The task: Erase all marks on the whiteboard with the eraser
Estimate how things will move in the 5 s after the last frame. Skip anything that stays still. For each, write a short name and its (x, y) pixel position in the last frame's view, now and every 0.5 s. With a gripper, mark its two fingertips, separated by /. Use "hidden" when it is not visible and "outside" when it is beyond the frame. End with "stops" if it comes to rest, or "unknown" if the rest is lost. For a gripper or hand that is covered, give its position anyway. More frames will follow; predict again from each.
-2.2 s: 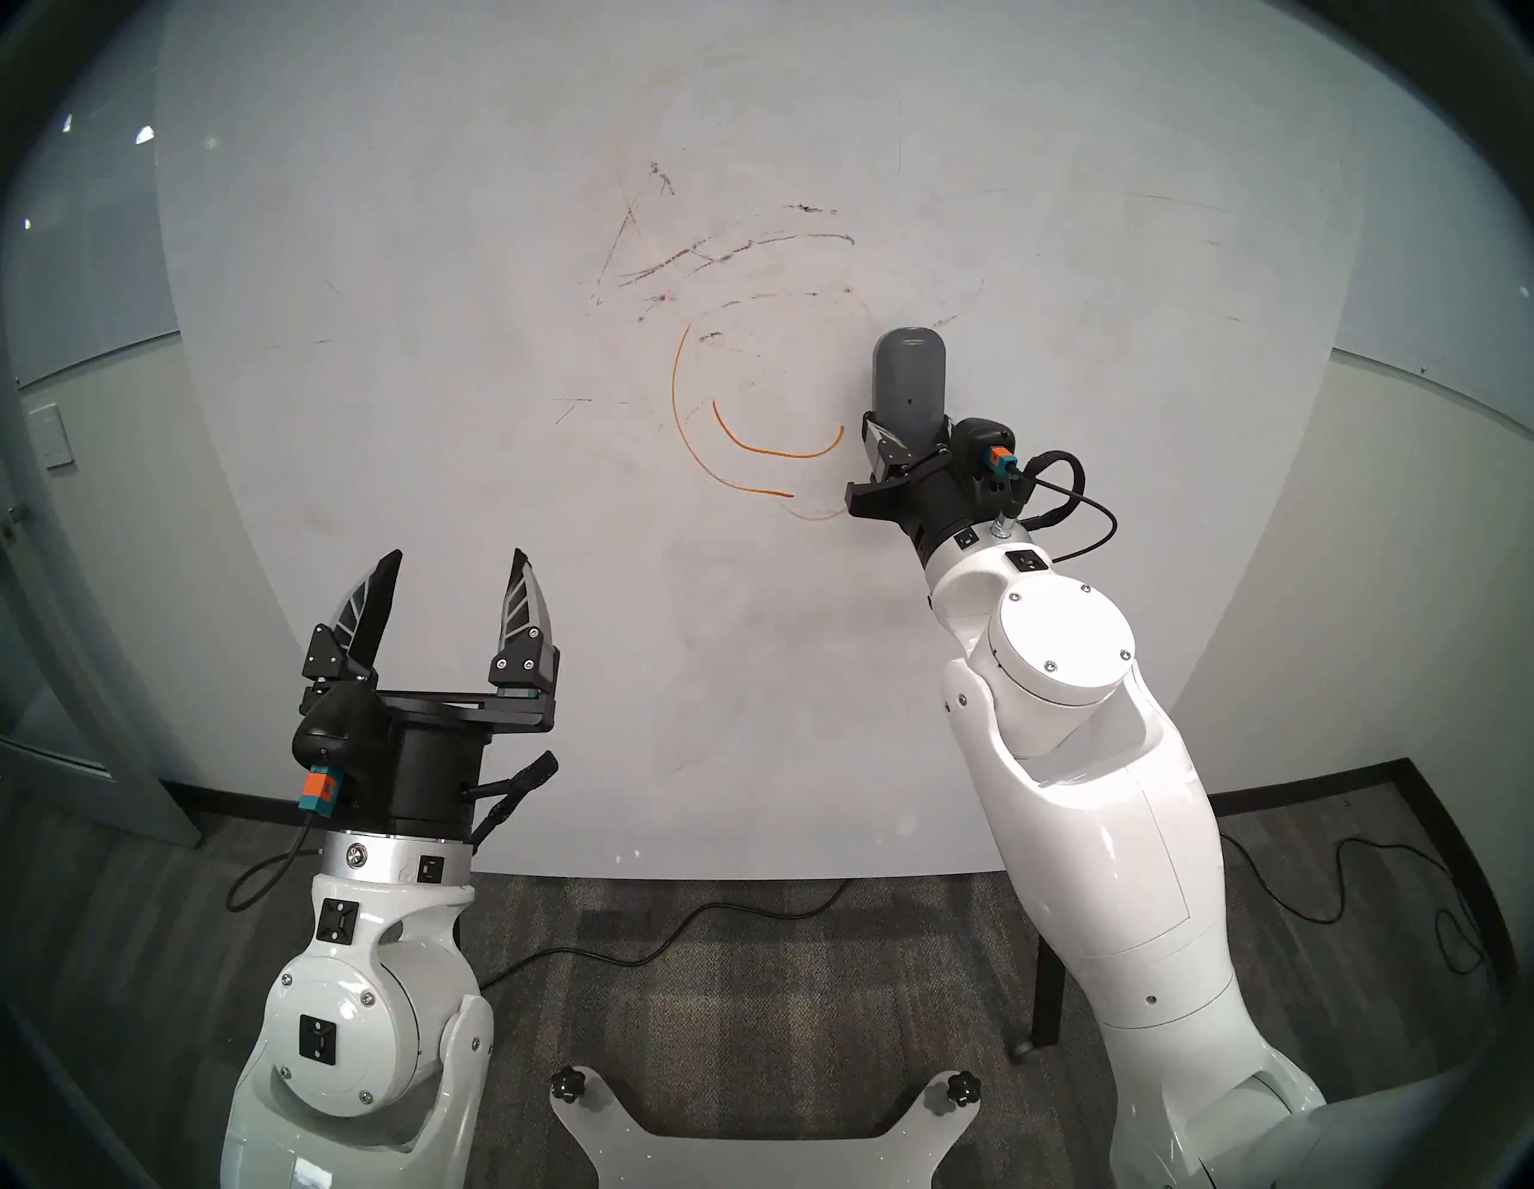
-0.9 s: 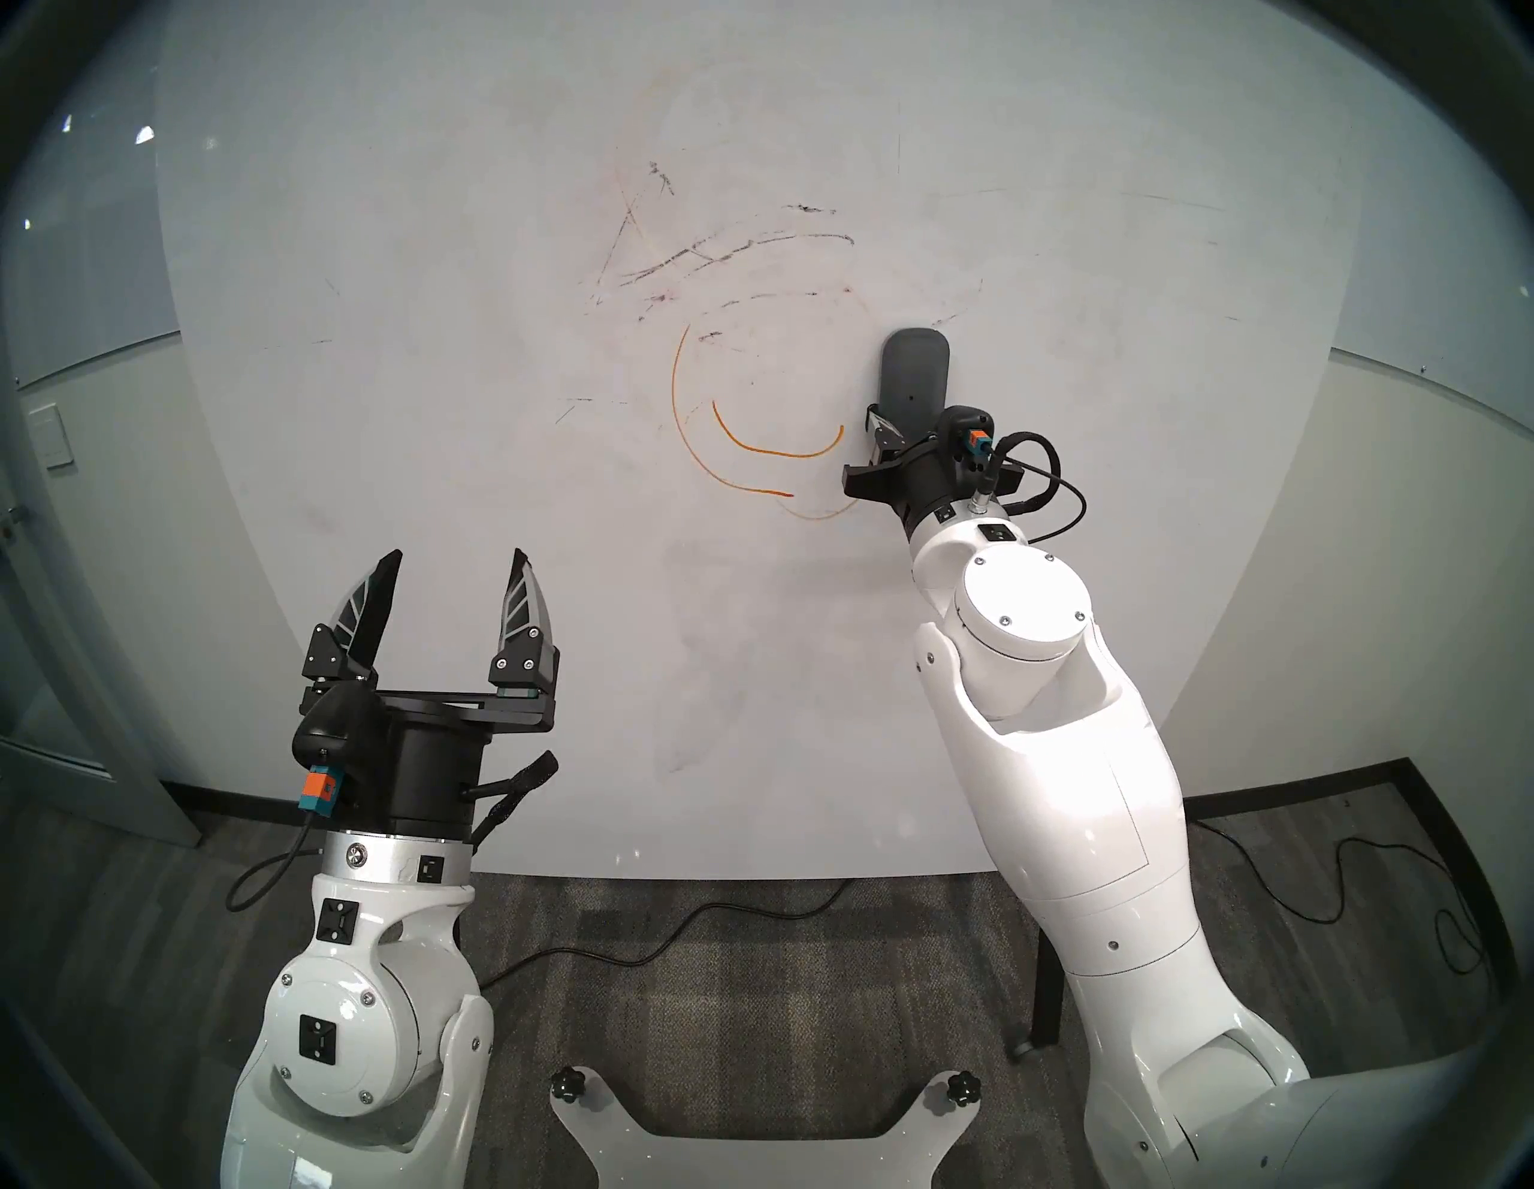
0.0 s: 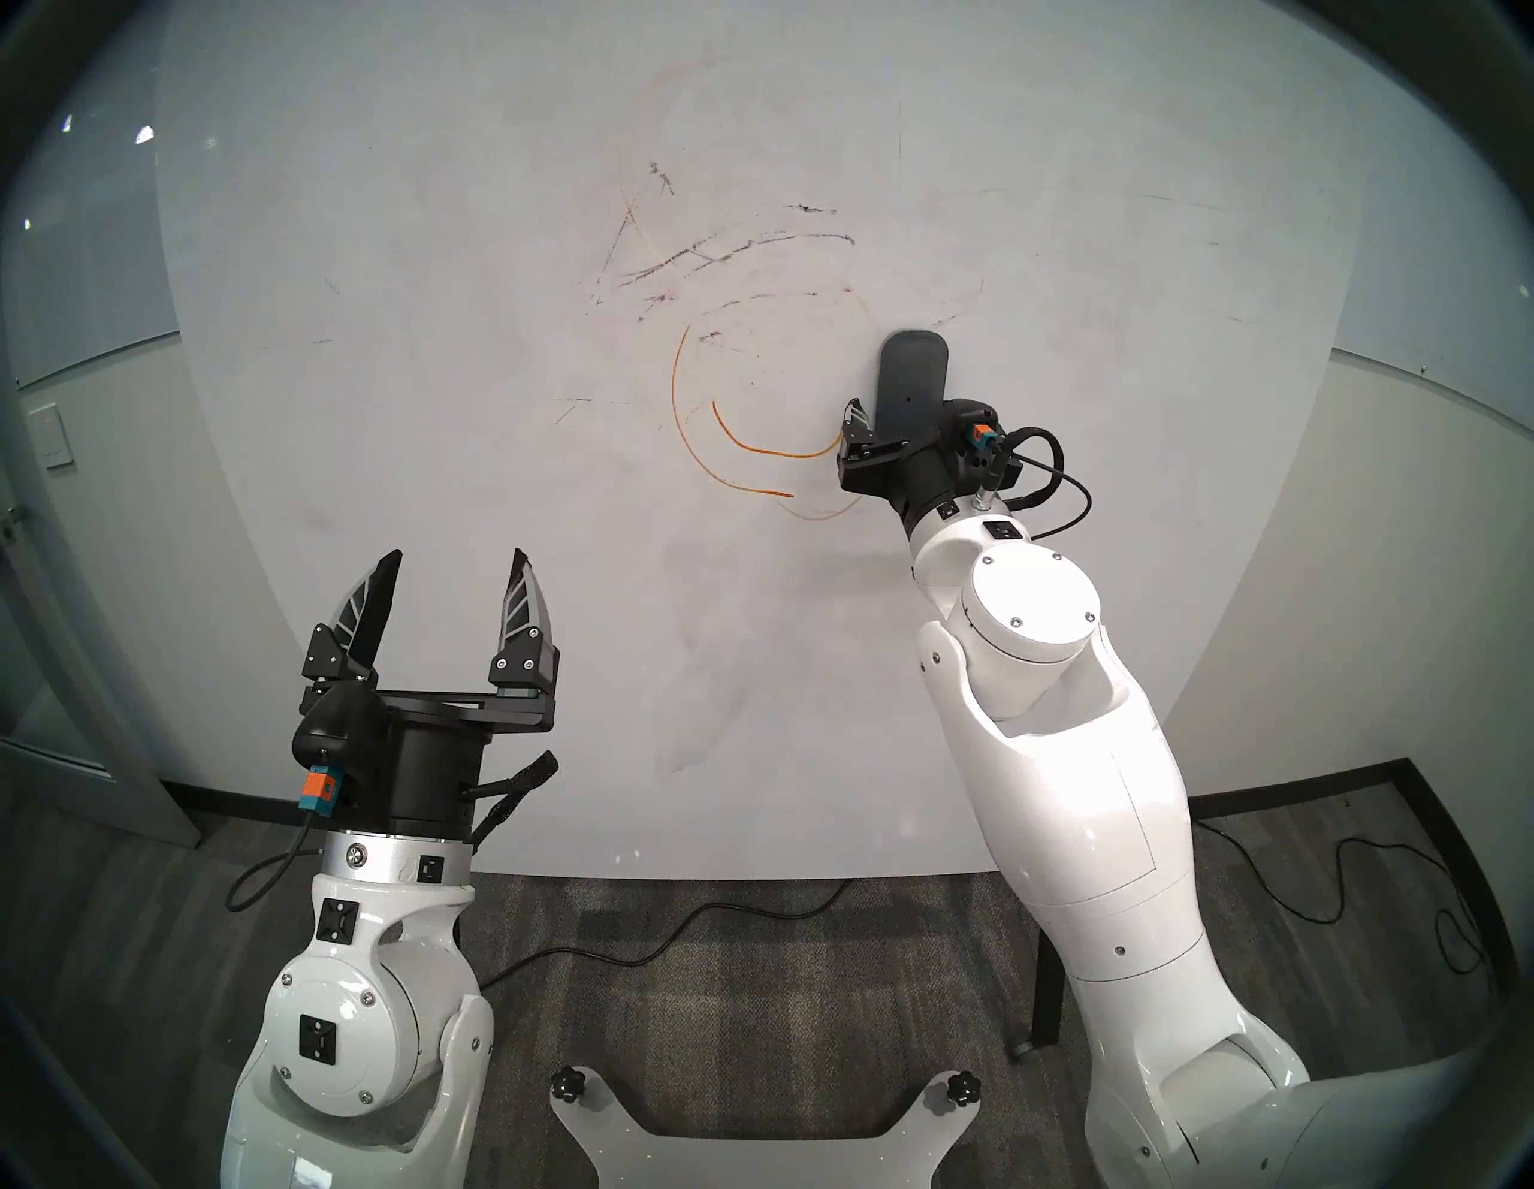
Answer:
robot's right gripper: (933, 403)/(866, 402) (968, 402)/(886, 399) (985, 421)/(903, 419) (971, 417)/(889, 416) (946, 414)/(863, 414) (942, 412)/(862, 412) (928, 412)/(881, 410) (927, 416)/(886, 414) (906, 451)/(888, 451) (897, 459)/(894, 459) (953, 436)/(876, 436)

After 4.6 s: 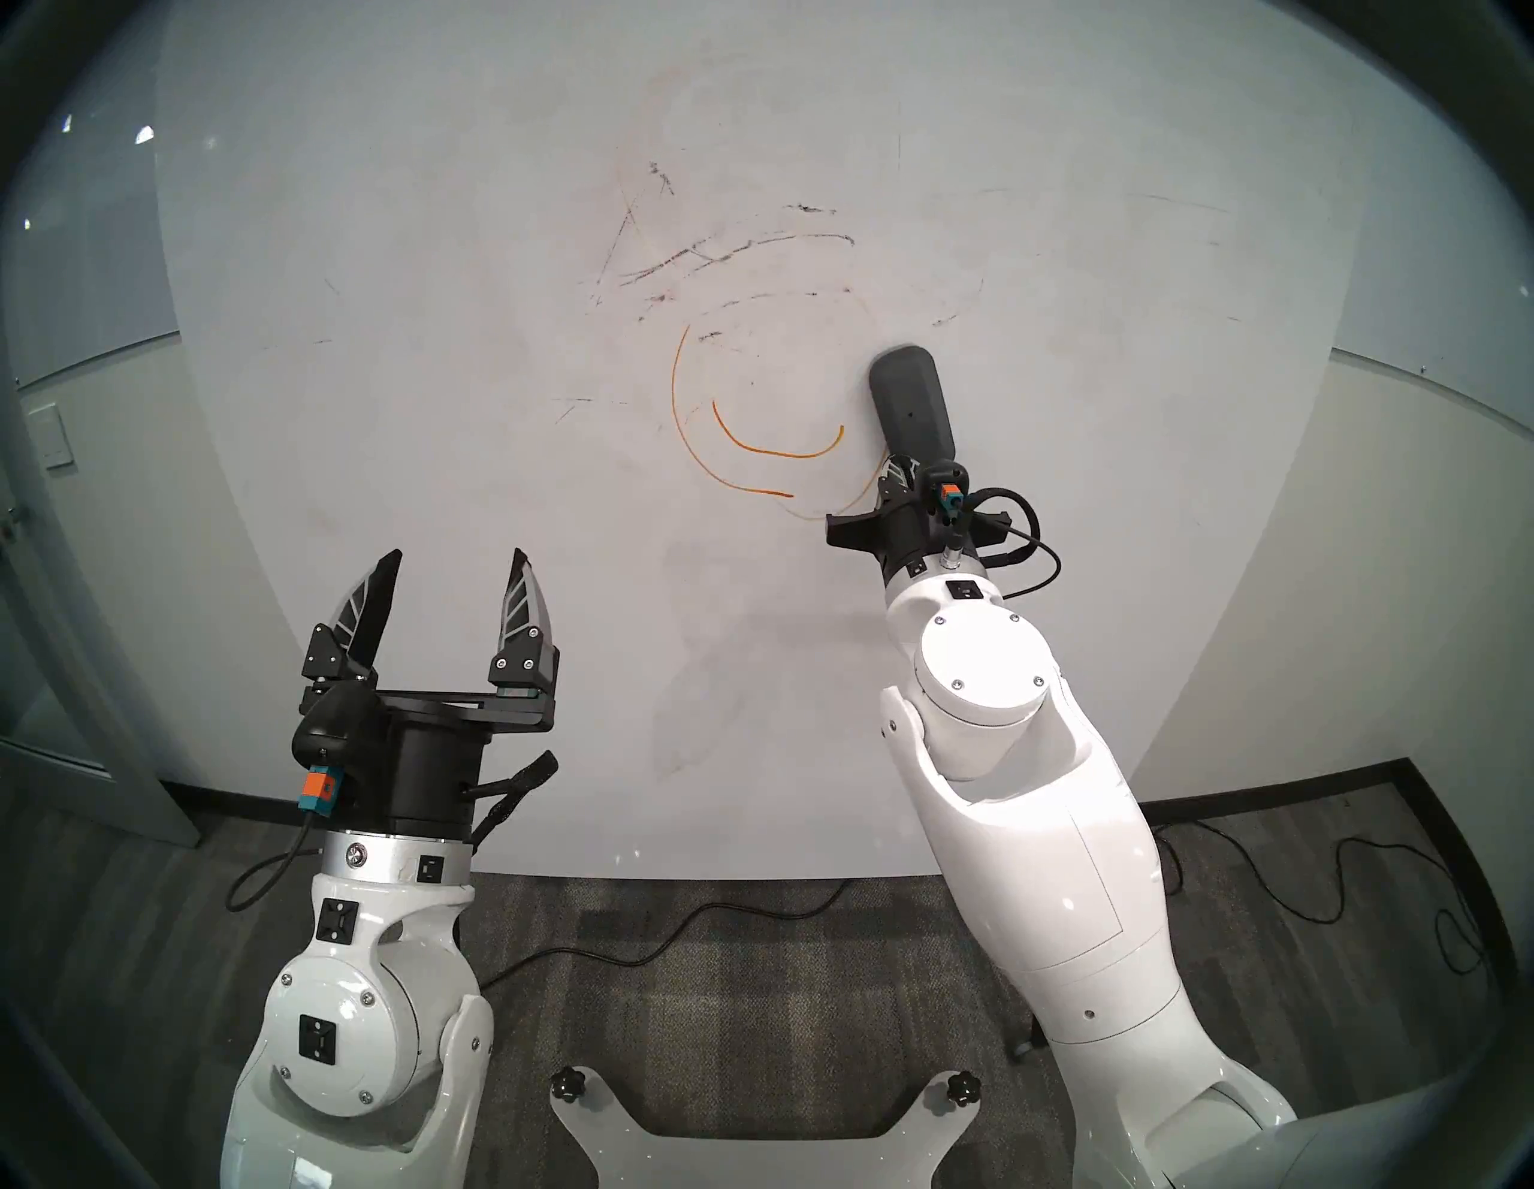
dark gray whiteboard eraser: (913, 412) (913, 412) (913, 412) (913, 412) (913, 412) (913, 412) (907, 412) (906, 412) (887, 434) (864, 462) (841, 489)
robot's right gripper: (899, 457)/(896, 457) (961, 432)/(875, 433) (940, 420)/(854, 430) (948, 405)/(863, 418) (952, 393)/(866, 406) (960, 397)/(875, 409) (948, 415)/(866, 432) (928, 420)/(887, 428) (917, 442)/(877, 451) (888, 488)/(850, 498) (864, 493)/(826, 504)

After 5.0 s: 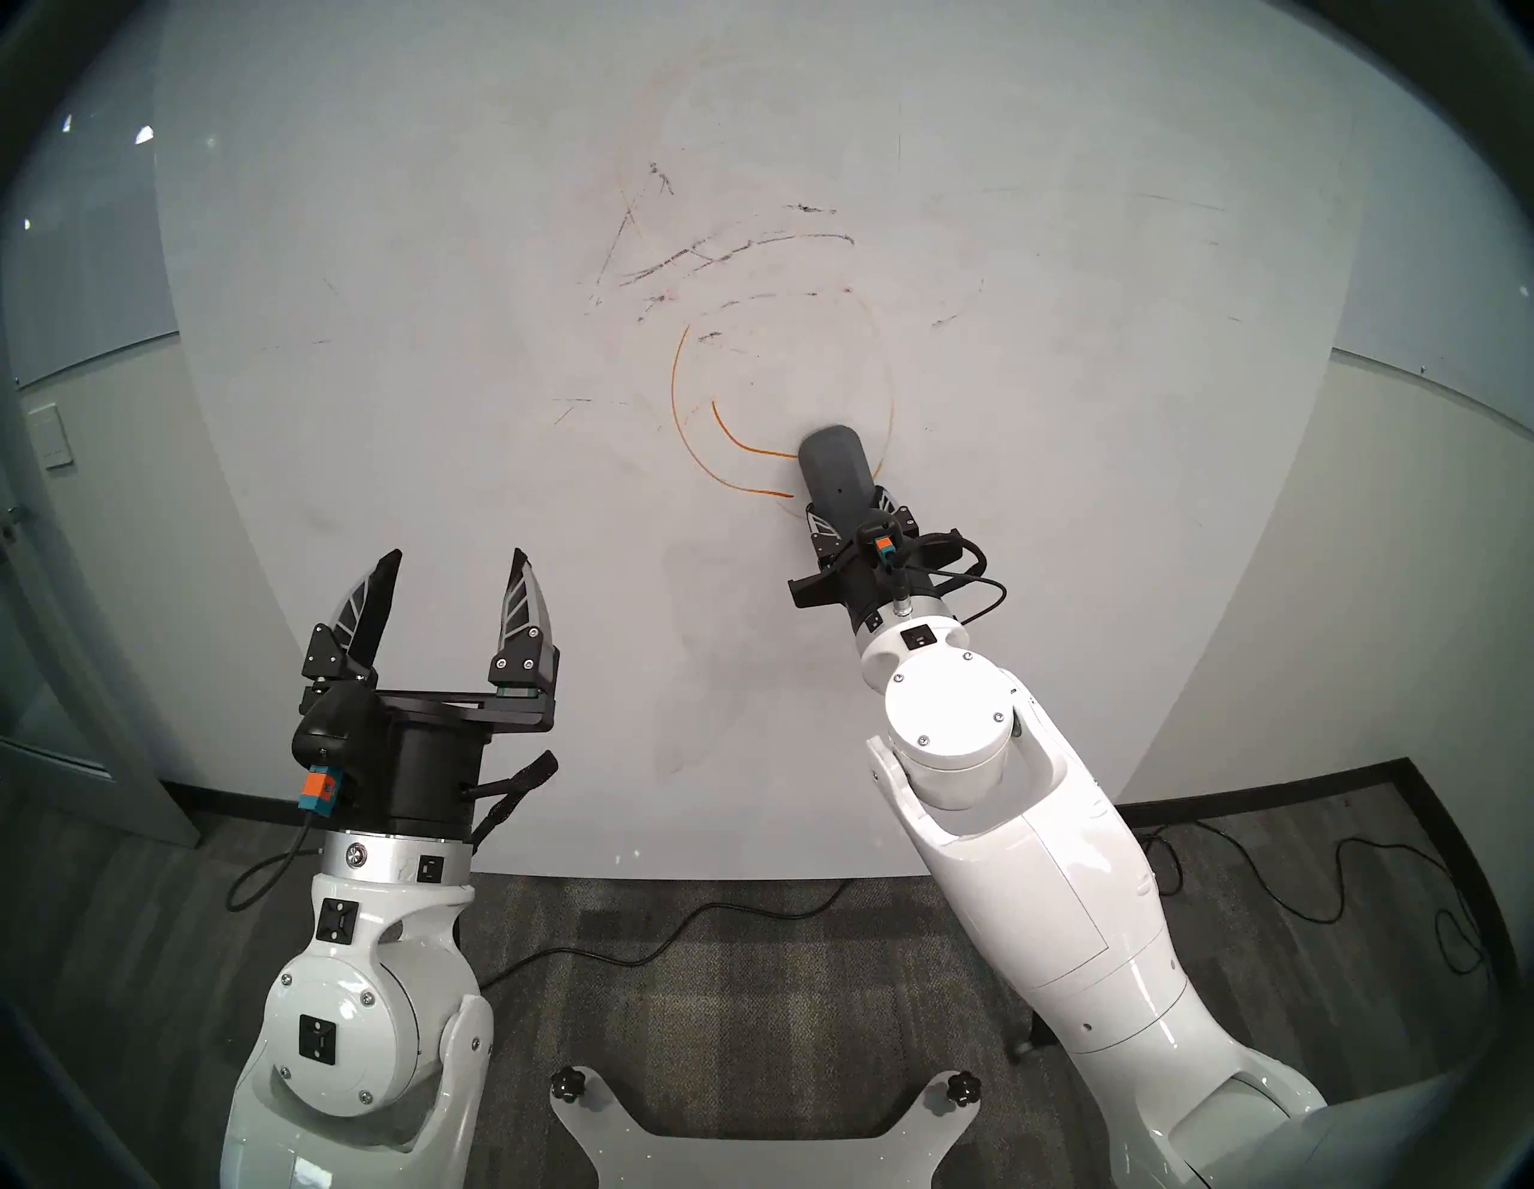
dark gray whiteboard eraser: (841, 489) (825, 480) (809, 471) (793, 463) (795, 461) (803, 460) (822, 458) stops
robot's right gripper: (864, 493)/(826, 504) (840, 483)/(802, 495) (817, 472)/(779, 482) (815, 467)/(777, 476) (817, 465)/(777, 474) (858, 452)/(779, 466) (878, 458)/(798, 471) (885, 464)/(804, 479) (898, 462)/(815, 477) (980, 450)/(896, 460) (1078, 463)/(994, 468)

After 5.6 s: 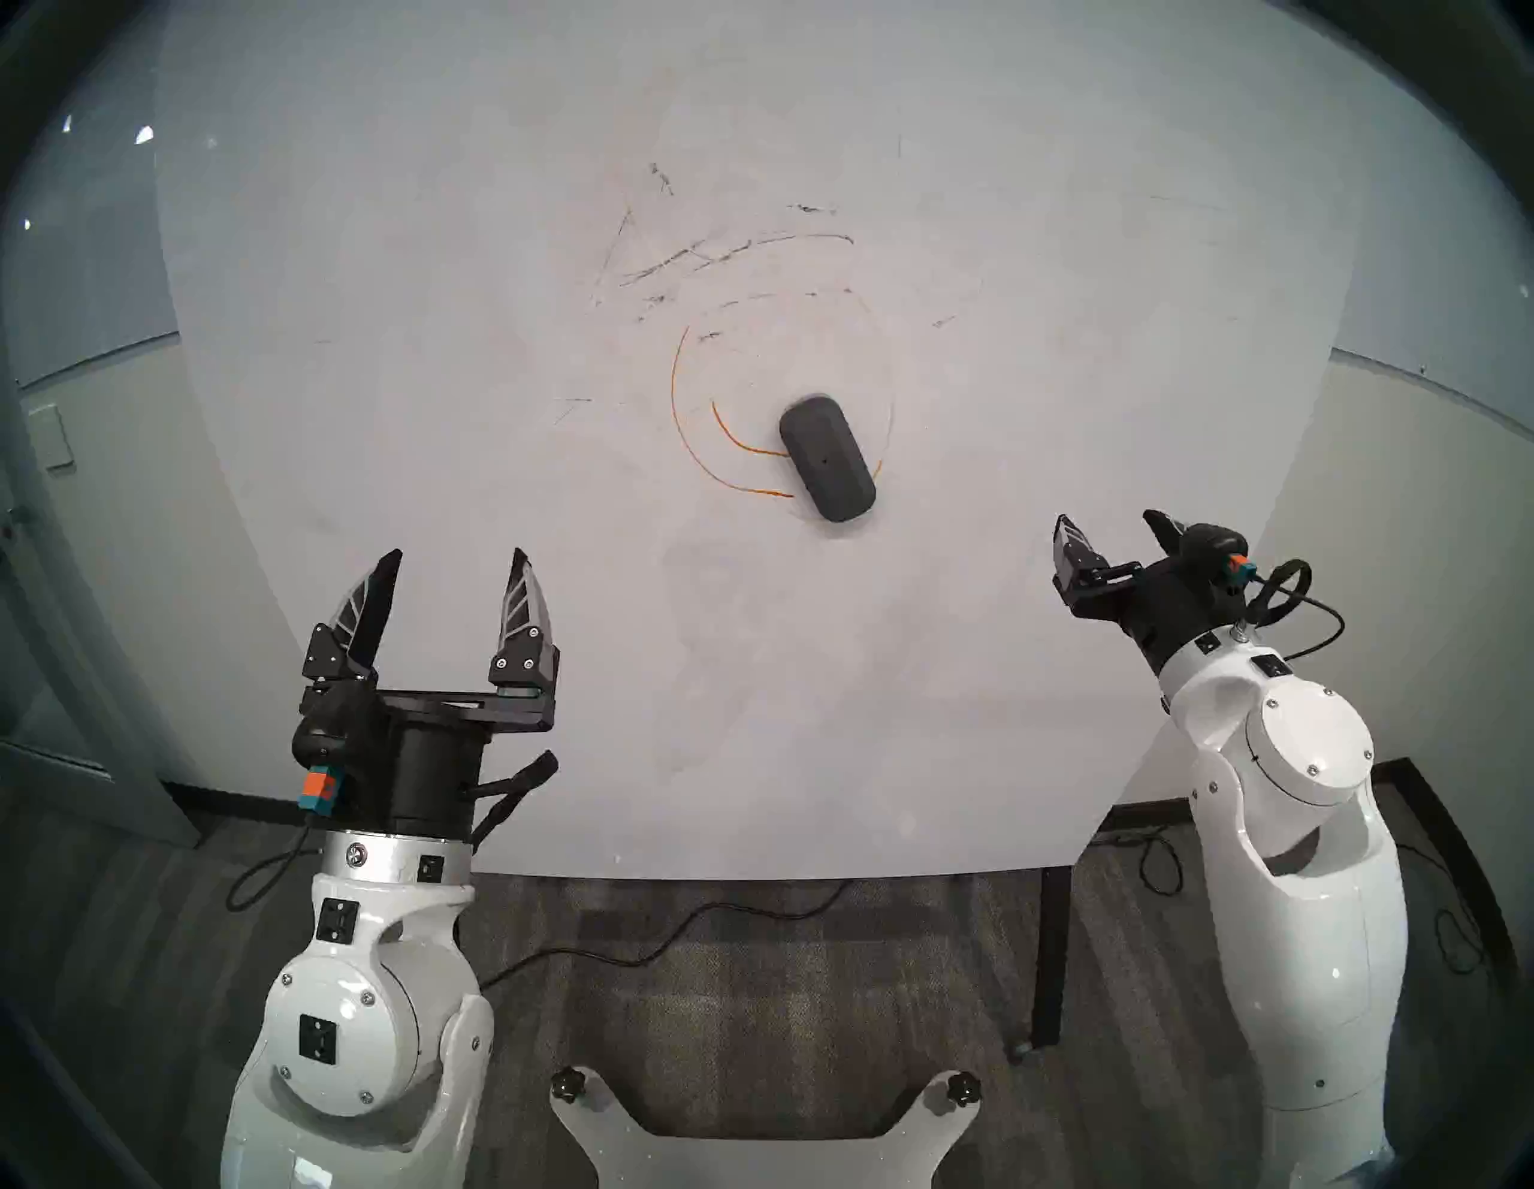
robot's left gripper: (399, 550)/(516, 548) (399, 550)/(516, 548) (415, 554)/(529, 551) (480, 543)/(583, 544) (561, 497)/(659, 499) (651, 478)/(742, 477) (706, 460)/(790, 446) (773, 446)/(854, 425) (814, 420)/(898, 385) (797, 415)/(886, 372) (762, 458)/(844, 415)

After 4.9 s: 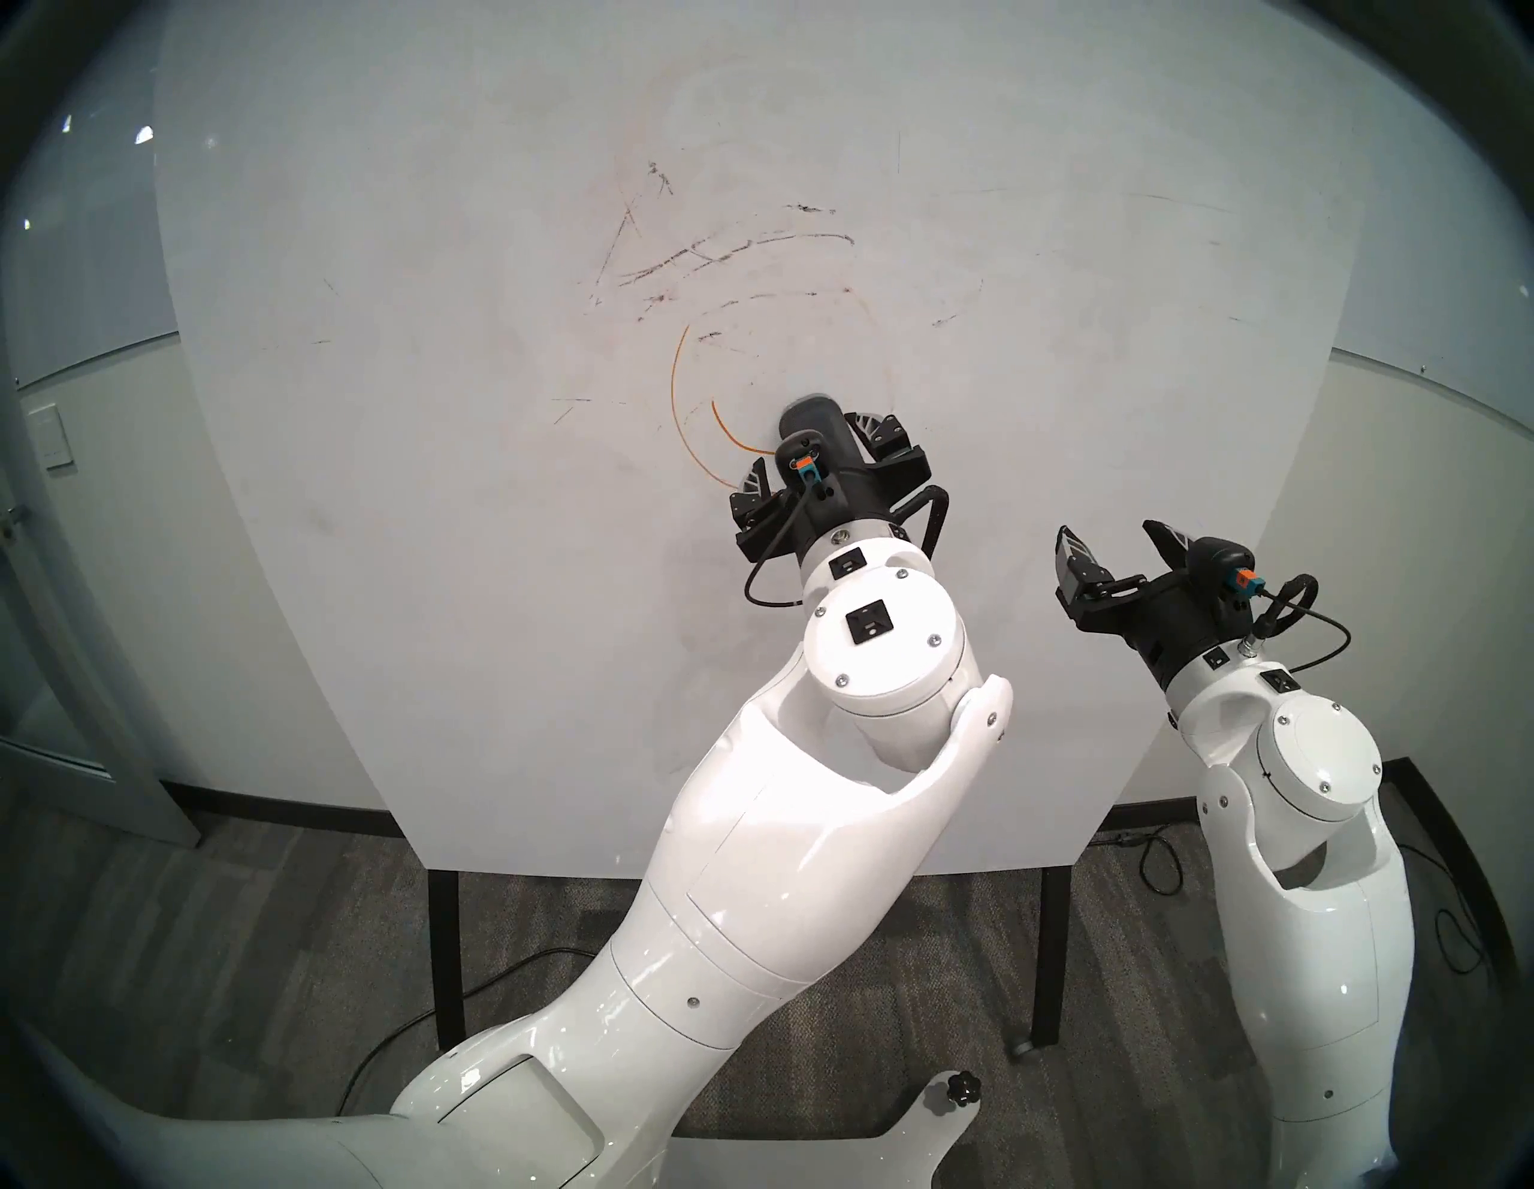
robot's left gripper: (768, 453)/(851, 410) (764, 453)/(843, 411) (773, 454)/(852, 415) (781, 467)/(859, 433) (777, 463)/(854, 431) (782, 461)/(861, 430) (782, 467)/(861, 434) (785, 467)/(863, 435) (800, 459)/(859, 435) (807, 457)/(853, 438) (799, 457)/(845, 441)

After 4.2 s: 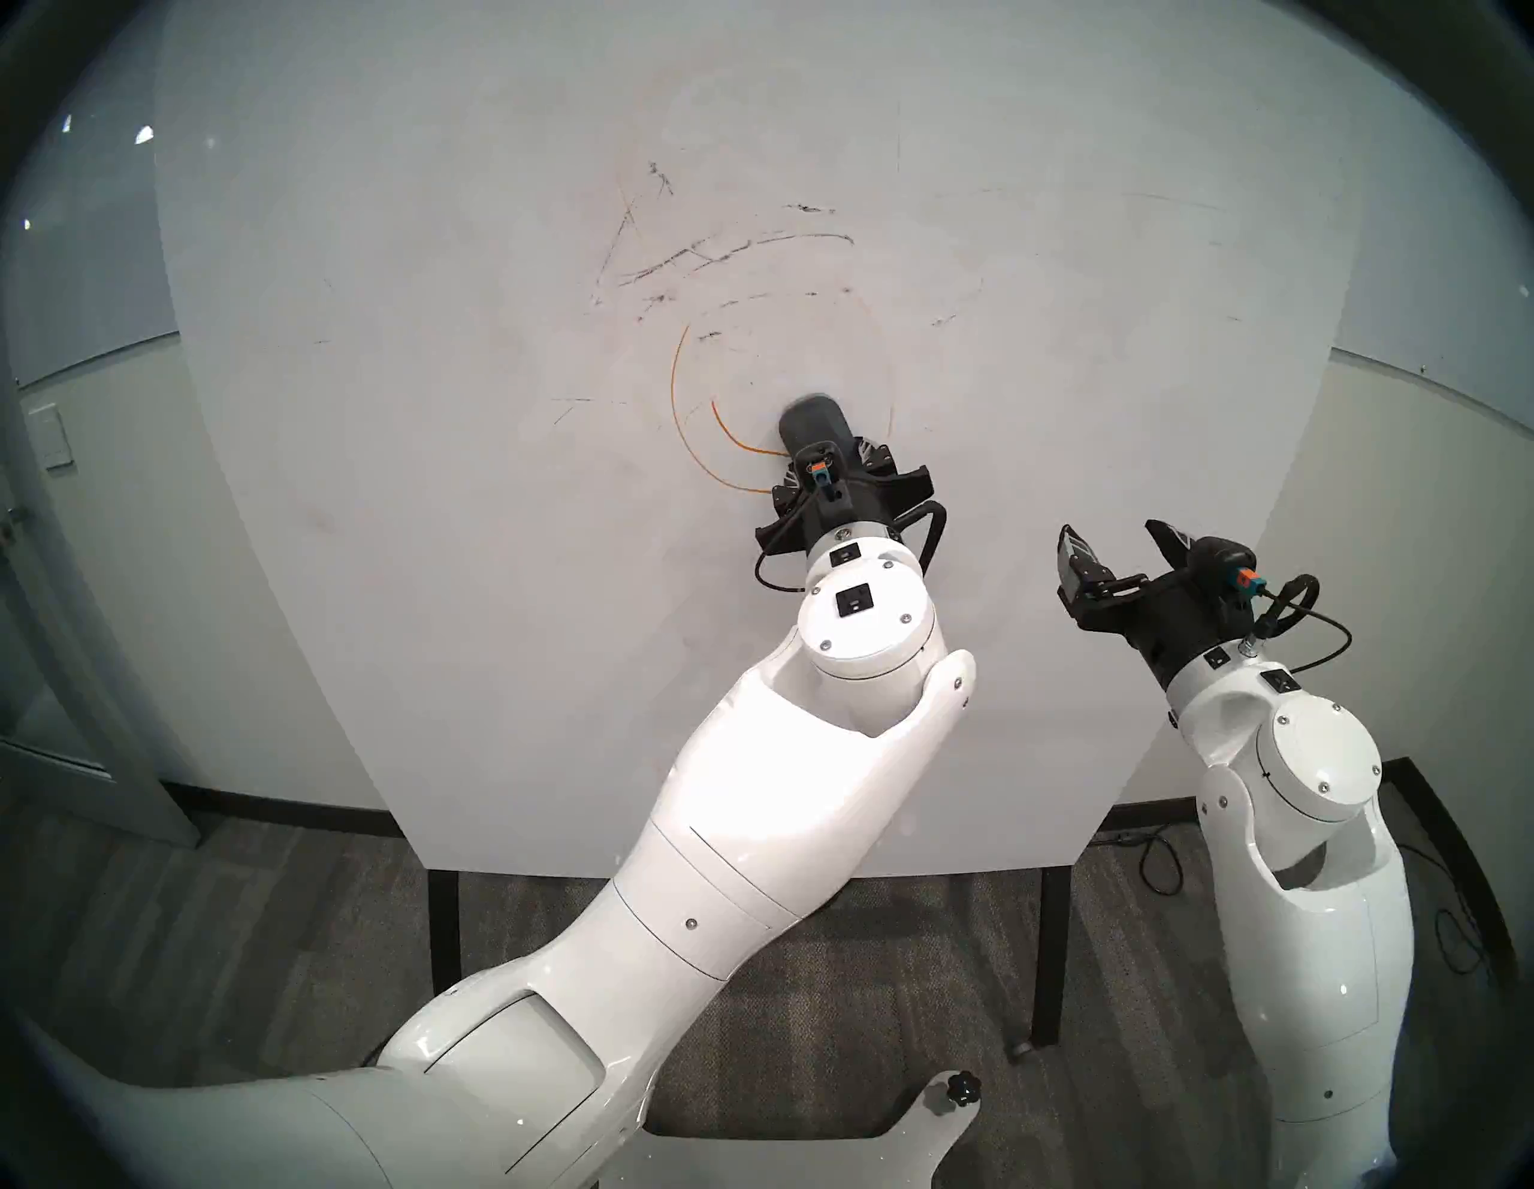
dark gray whiteboard eraser: (825, 458) (815, 460) (805, 463) (774, 460) (760, 456) (742, 449) (725, 443) (707, 436) (702, 432) (696, 425) (686, 404)
robot's left gripper: (801, 459)/(859, 436) (807, 456)/(853, 438) (788, 459)/(833, 443) (758, 456)/(804, 442) (741, 450)/(787, 437) (710, 440)/(756, 426) (693, 432)/(740, 420) (685, 426)/(732, 417) (680, 420)/(727, 411) (677, 413)/(725, 406) (669, 397)/(717, 391)

